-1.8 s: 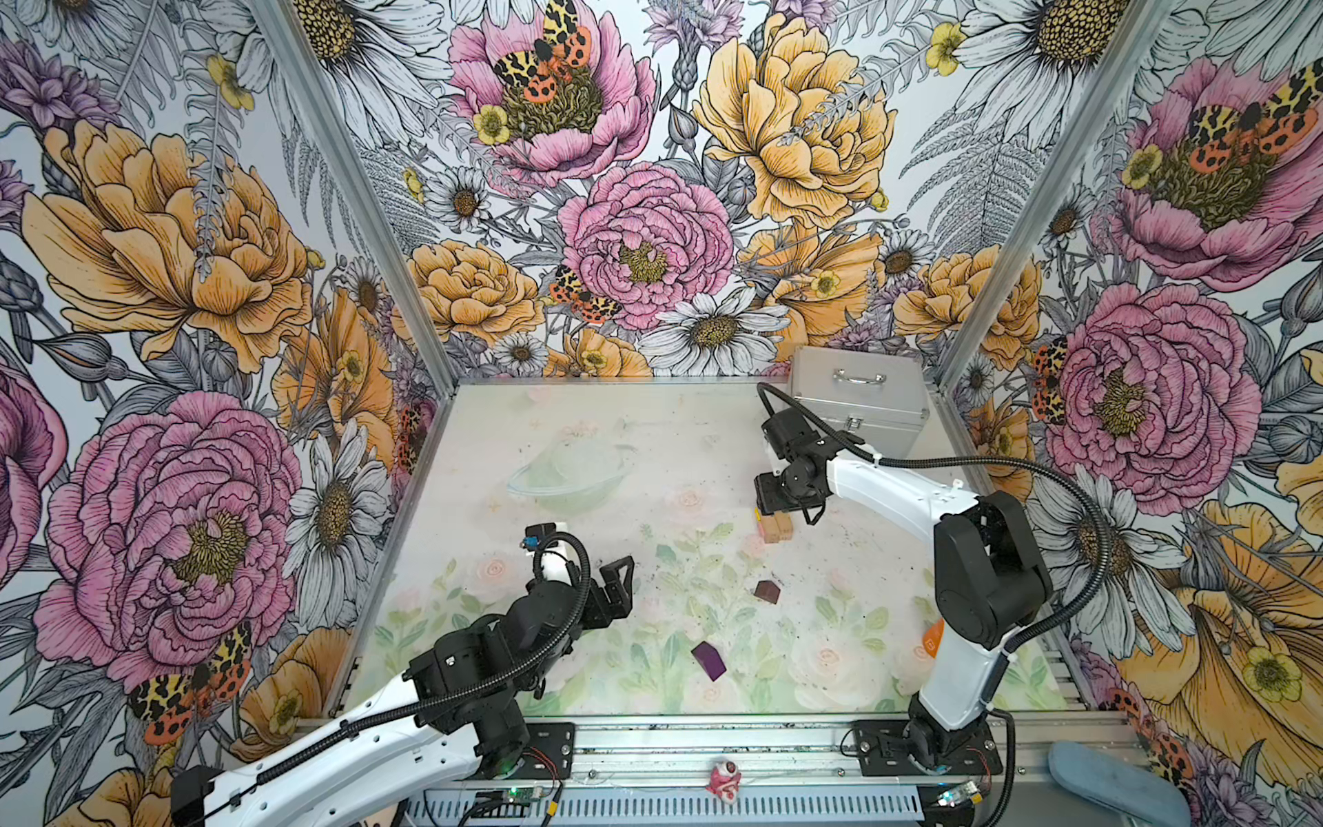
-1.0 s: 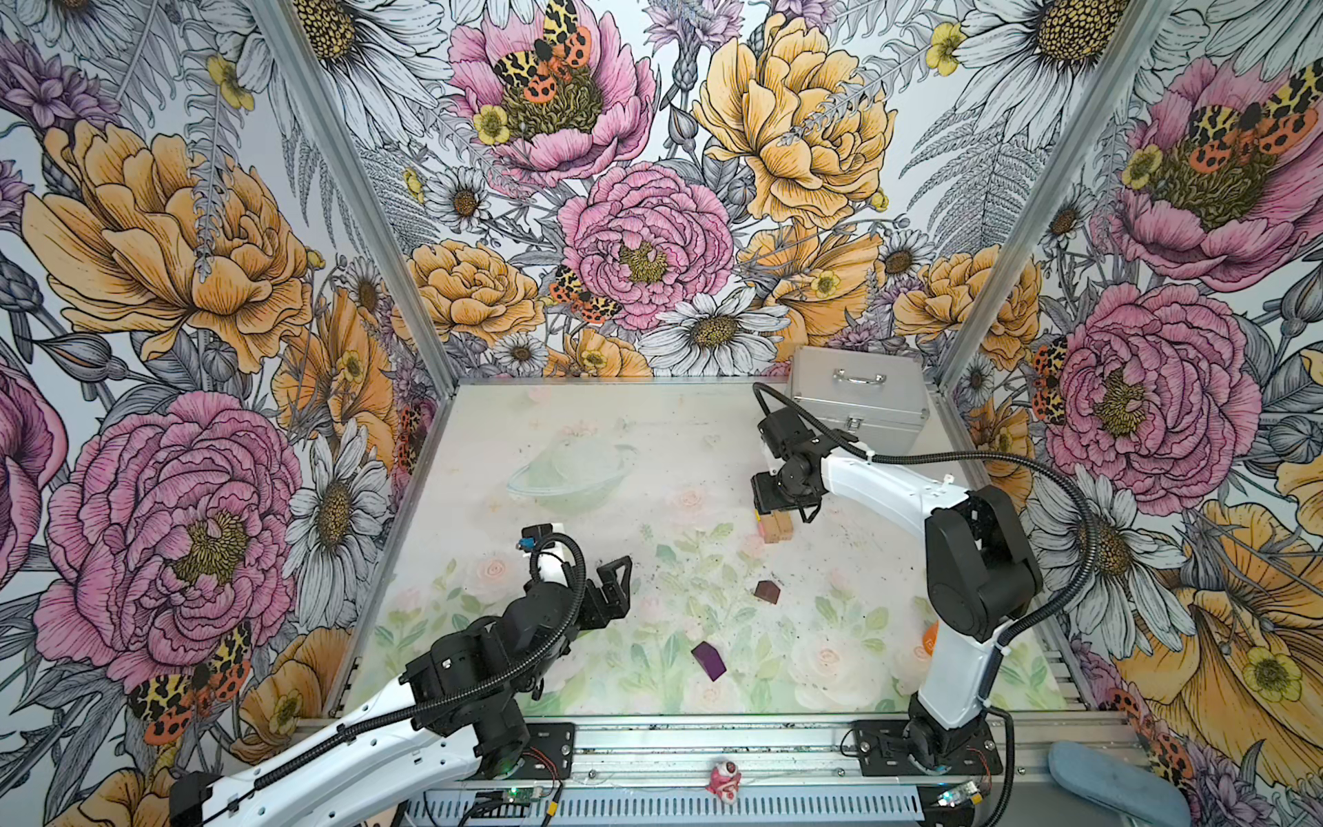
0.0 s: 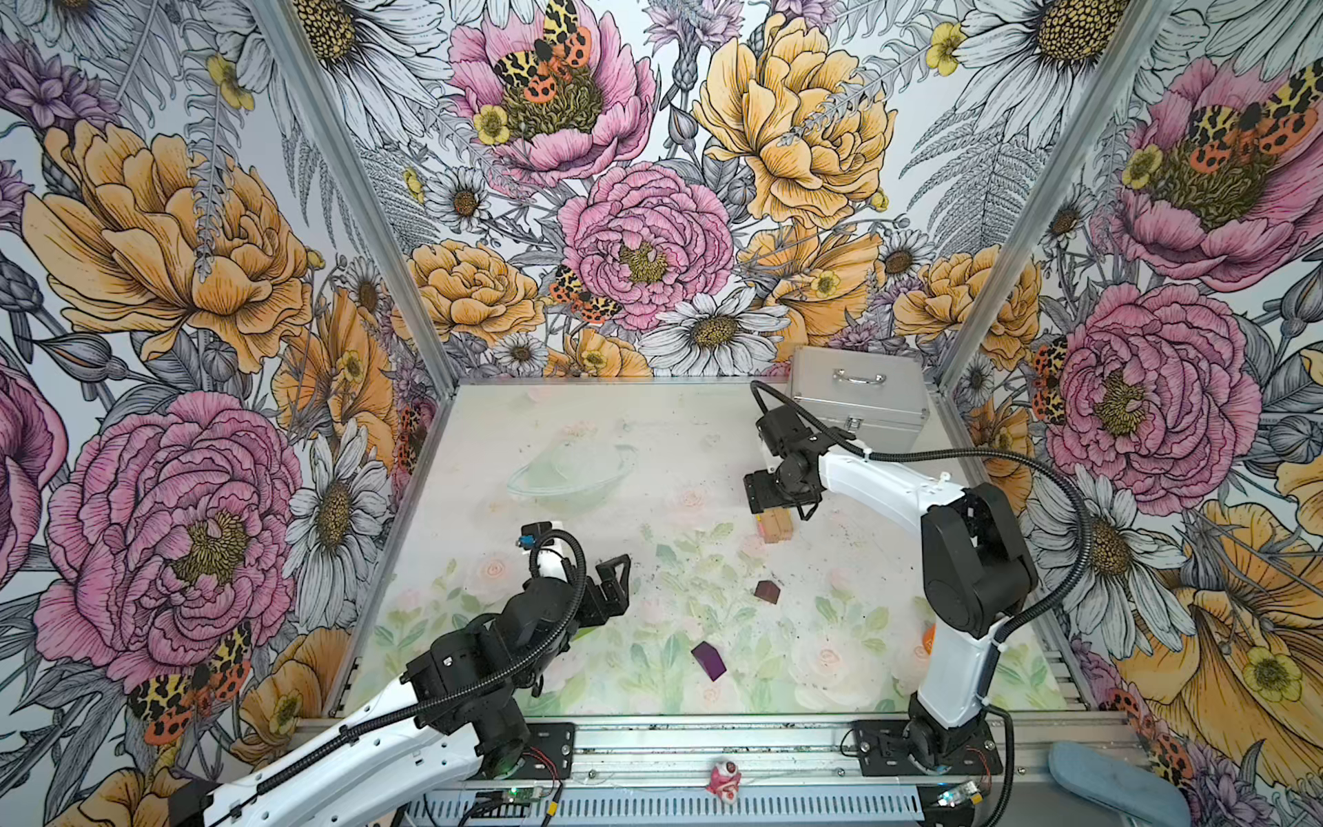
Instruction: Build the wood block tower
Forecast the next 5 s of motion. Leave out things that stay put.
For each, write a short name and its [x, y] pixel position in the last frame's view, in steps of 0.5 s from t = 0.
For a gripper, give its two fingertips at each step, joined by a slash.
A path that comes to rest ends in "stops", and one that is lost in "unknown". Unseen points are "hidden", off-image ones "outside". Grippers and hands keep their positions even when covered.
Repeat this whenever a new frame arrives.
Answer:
robot's left gripper: [577, 569]/[628, 560] [577, 570]/[627, 561] [559, 603]/[609, 587] [552, 629]/[601, 607] [563, 629]/[611, 605] [577, 625]/[620, 606] [606, 603]/[648, 587] [633, 597]/[674, 585] [645, 597]/[687, 587] [604, 587]/[647, 572] [559, 599]/[603, 581]
robot's right gripper: [751, 503]/[790, 497] [753, 489]/[794, 483] [746, 503]/[789, 494] [753, 514]/[800, 505] [770, 513]/[817, 506] [774, 518]/[822, 512] [782, 522]/[829, 517] [786, 522]/[834, 517] [786, 522]/[833, 518] [763, 540]/[808, 535] [702, 584]/[748, 577]

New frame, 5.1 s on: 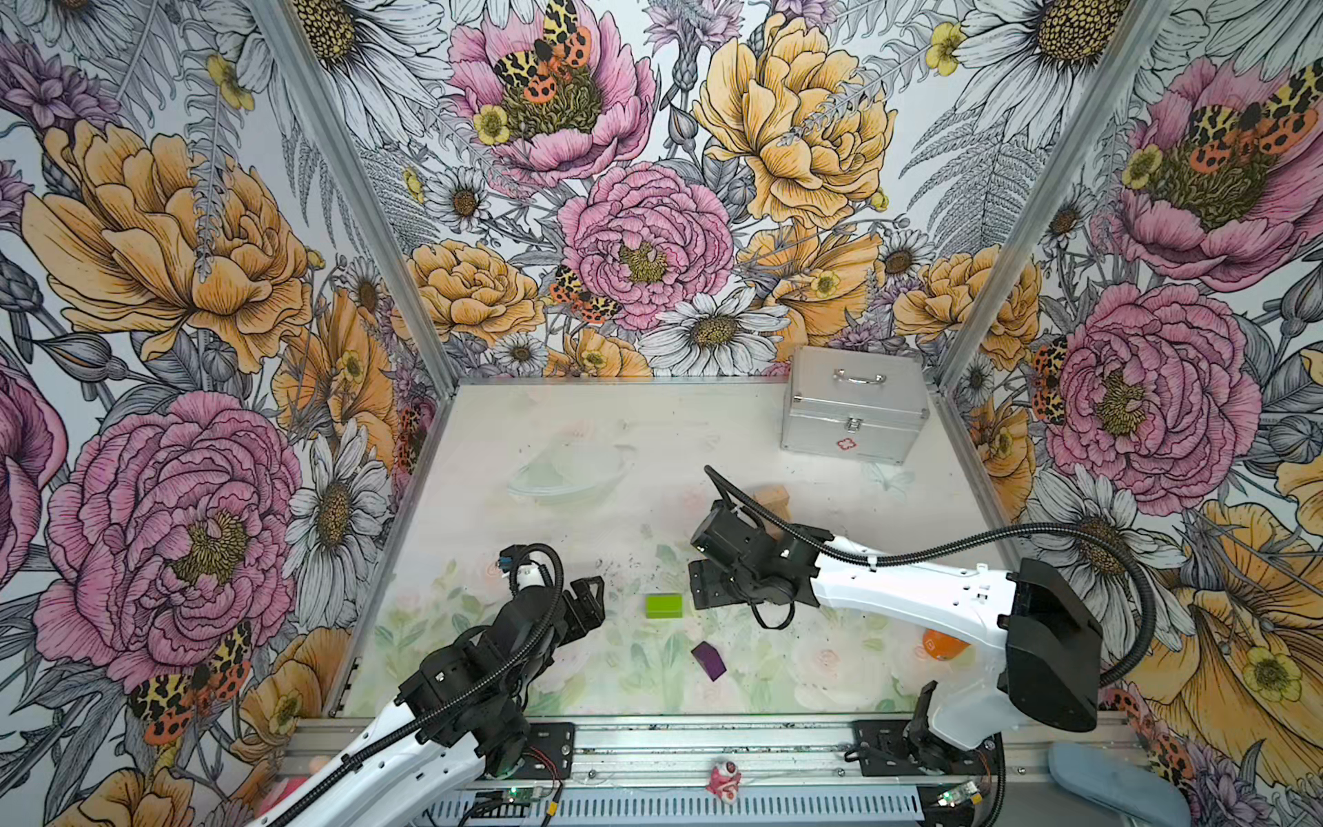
robot's right gripper: [694, 586]/[740, 579] [663, 595]/[709, 588] [661, 595]/[706, 589] [658, 600]/[705, 593] [649, 603]/[697, 598] [644, 603]/[689, 600] [644, 605]/[686, 603] [646, 603]/[685, 601] [651, 605]/[685, 604] [658, 598]/[691, 594] [720, 548]/[754, 548]

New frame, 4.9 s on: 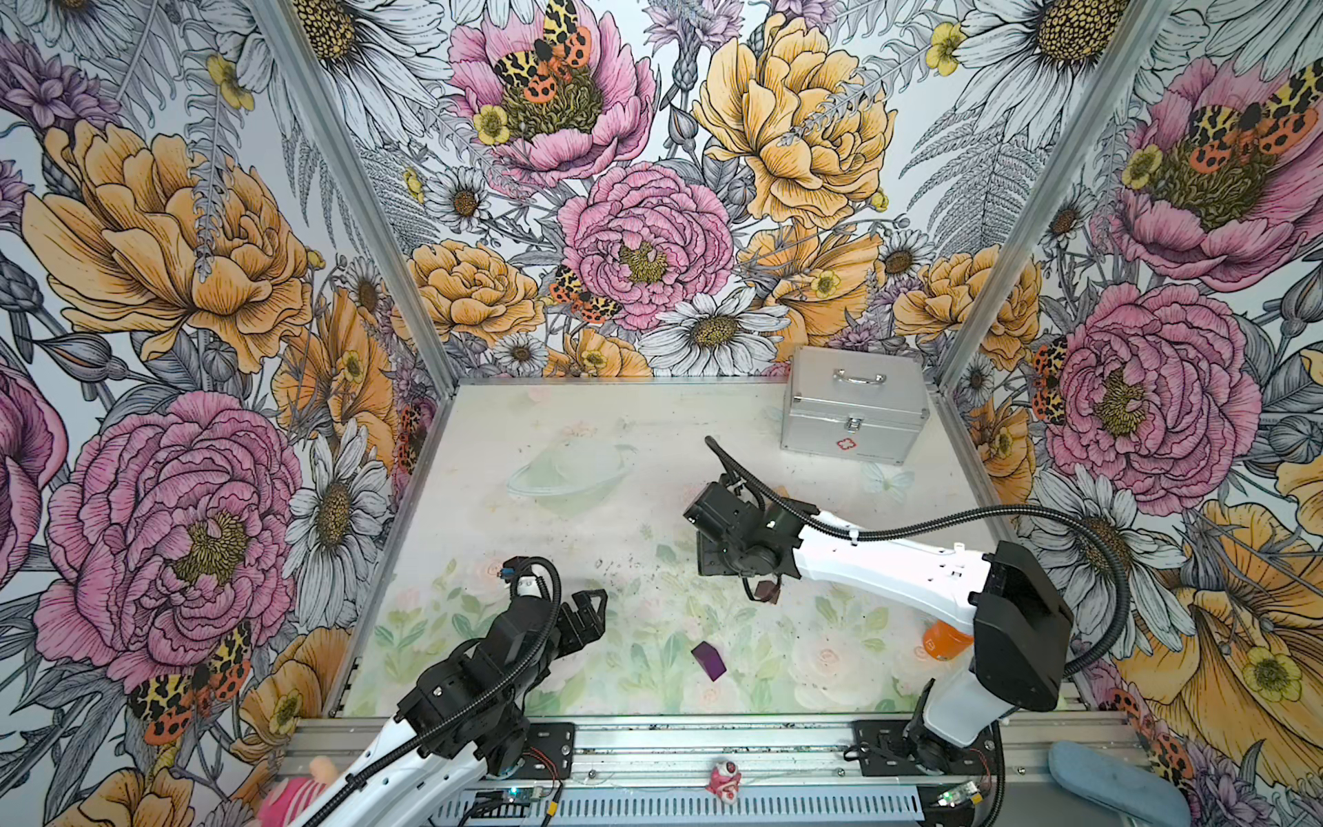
robot's left gripper: [560, 613]/[605, 595] [587, 581]/[633, 567] [591, 569]/[638, 555] [594, 565]/[642, 550] [594, 564]/[642, 549] [595, 562]/[643, 547] [597, 560]/[644, 545] [596, 559]/[643, 544] [590, 554]/[637, 539] stops
robot's right gripper: [705, 554]/[739, 553] [766, 528]/[800, 528] [766, 529]/[798, 525] [764, 520]/[795, 516] [764, 519]/[795, 516] [762, 516]/[793, 513] [755, 516]/[798, 512] [749, 498]/[793, 493] stops

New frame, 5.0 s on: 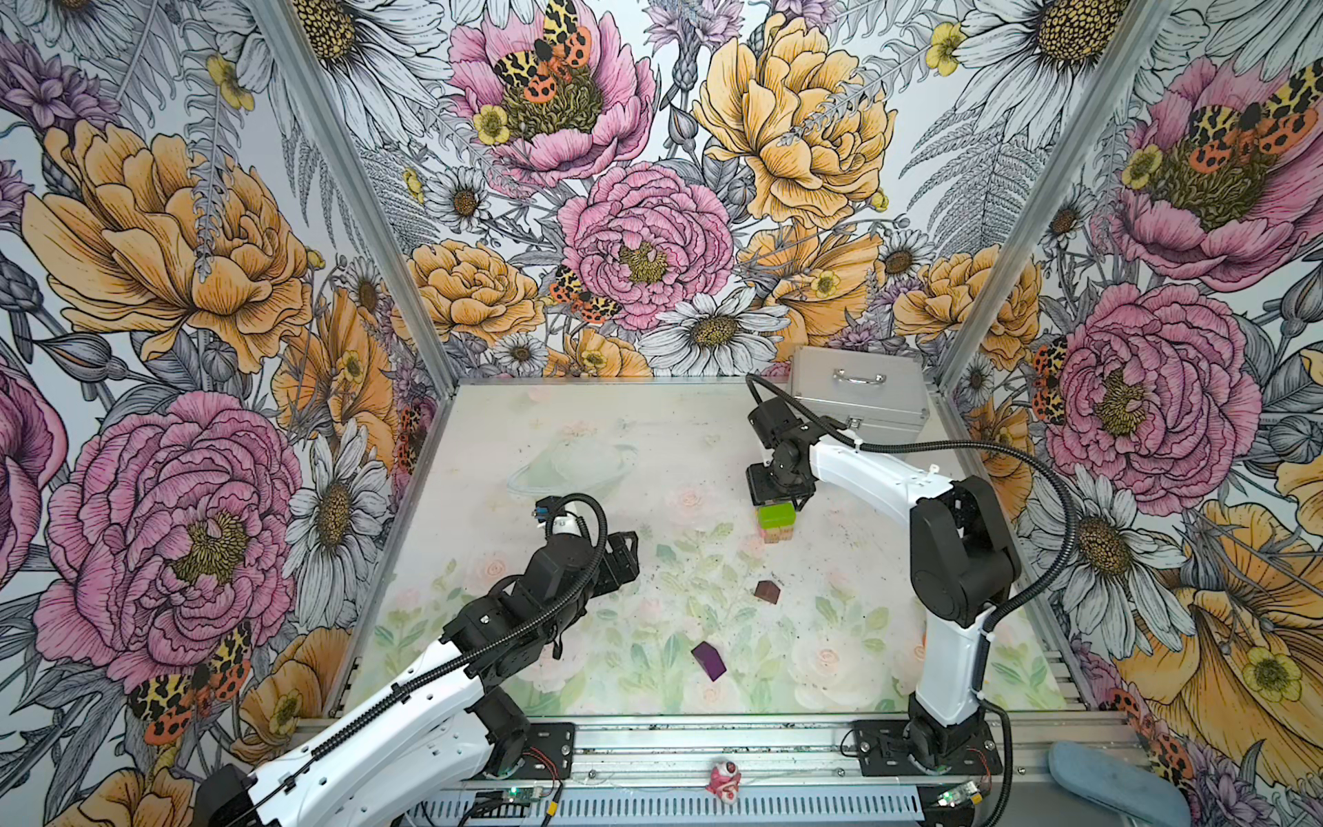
robot's right gripper: [757, 496]/[787, 492] [759, 496]/[789, 492] [758, 496]/[789, 492] [758, 483]/[798, 478] [768, 490]/[805, 486] [773, 501]/[817, 497] [758, 497]/[802, 492] [755, 494]/[792, 489] stops

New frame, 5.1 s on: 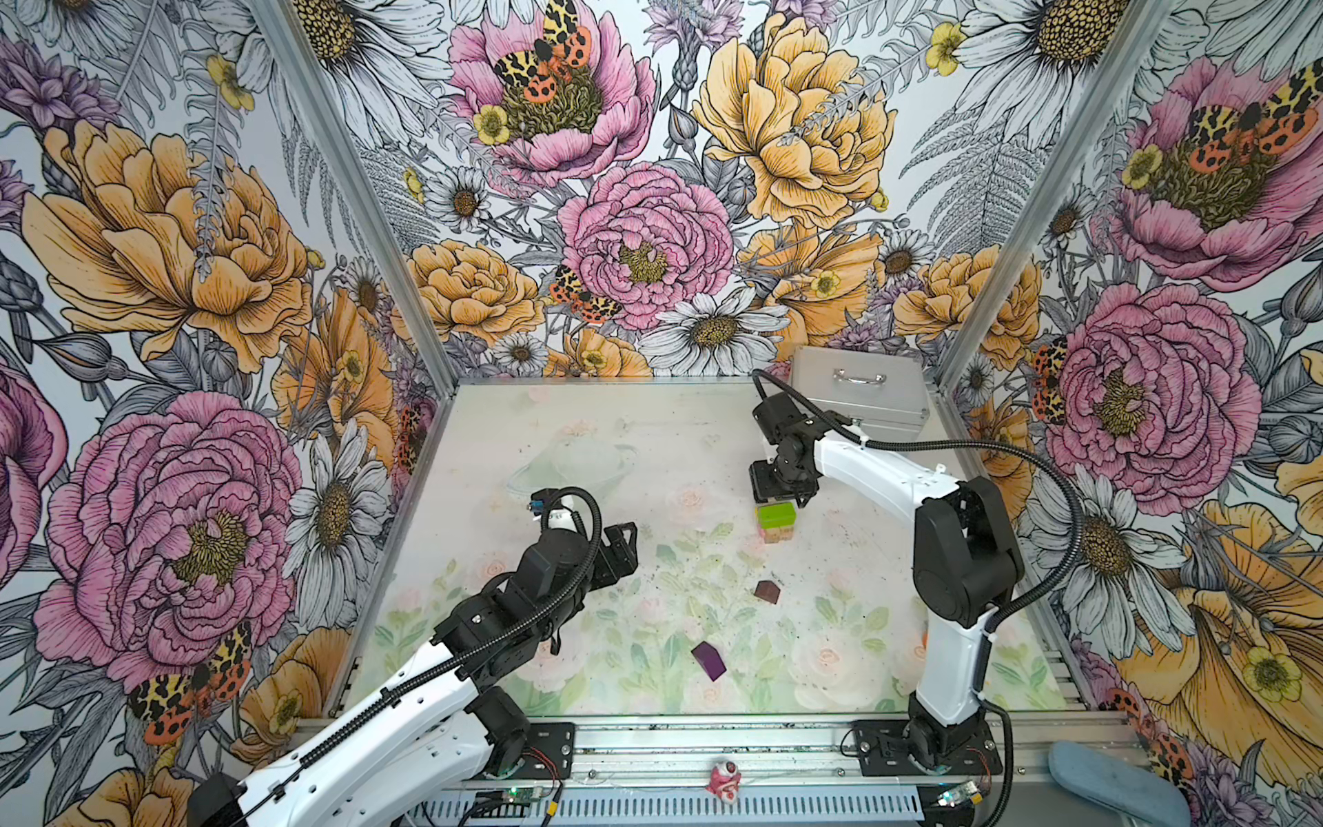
robot's left gripper: [587, 543]/[634, 527] [587, 543]/[634, 528] [587, 543]/[634, 528] [587, 543]/[634, 528] [592, 546]/[639, 532] [594, 546]/[642, 532] [593, 543]/[641, 529] [592, 543]/[640, 528] [592, 543]/[640, 528] [593, 543]/[641, 529] [610, 559]/[661, 551]
robot's right gripper: [758, 496]/[789, 492] [759, 496]/[789, 492] [755, 497]/[792, 492] [773, 470]/[802, 468] [798, 531]/[816, 531] [786, 531]/[803, 531] [779, 528]/[796, 528] [776, 525]/[793, 525] [775, 522]/[792, 522] [781, 517]/[805, 516] [783, 549]/[816, 545]

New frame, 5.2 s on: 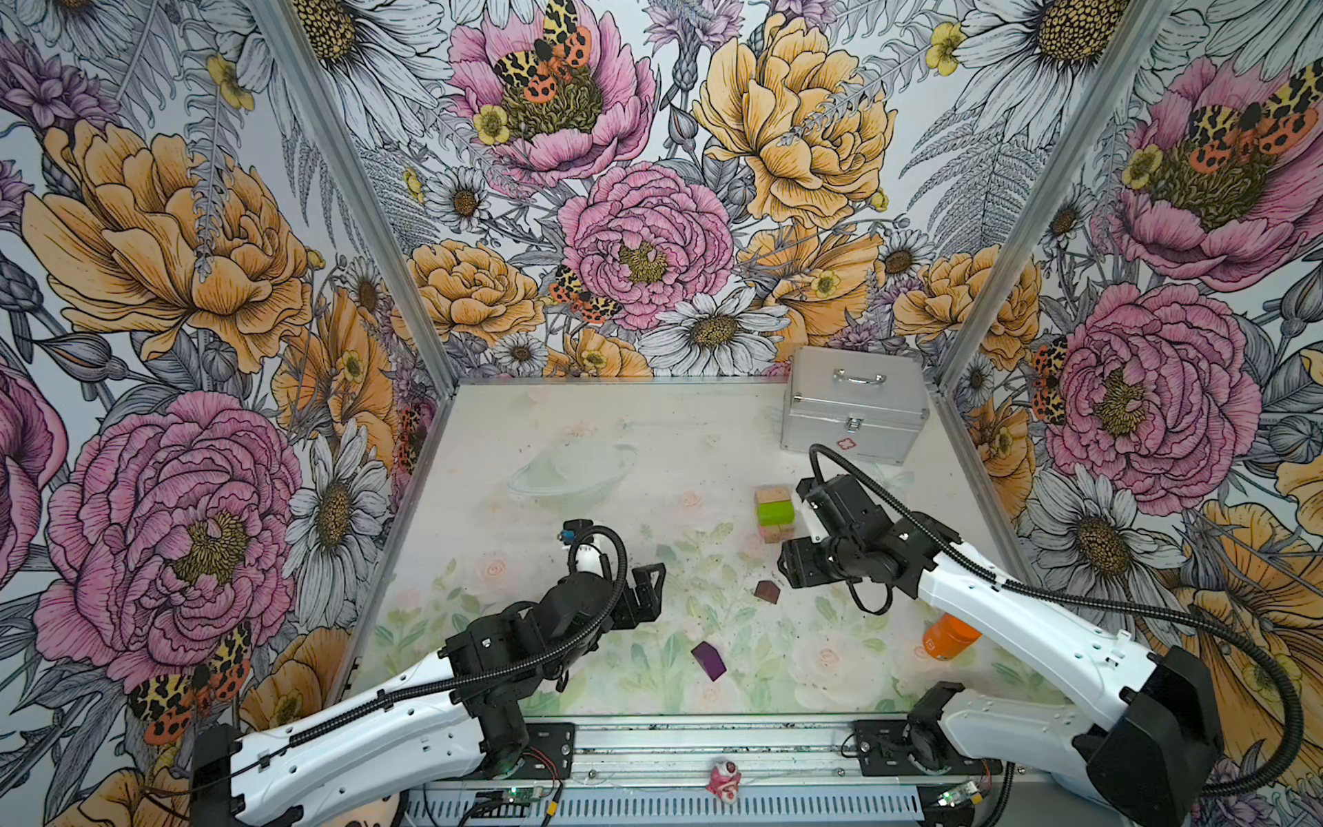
robot's left gripper: [611, 573]/[663, 568] [605, 584]/[658, 578] [595, 584]/[648, 577] [572, 588]/[623, 576] [562, 595]/[612, 583] [561, 596]/[611, 584] [559, 596]/[609, 584] [559, 596]/[608, 584] [555, 594]/[606, 580] [573, 578]/[628, 568] [630, 549]/[684, 547]
robot's right gripper: [781, 566]/[816, 560] [778, 592]/[813, 583] [761, 597]/[797, 583] [718, 623]/[747, 603] [706, 661]/[733, 639] [701, 665]/[725, 645] [700, 662]/[717, 648] [701, 657]/[716, 645] [711, 610]/[726, 601] [749, 527]/[766, 523] [767, 497]/[783, 494]

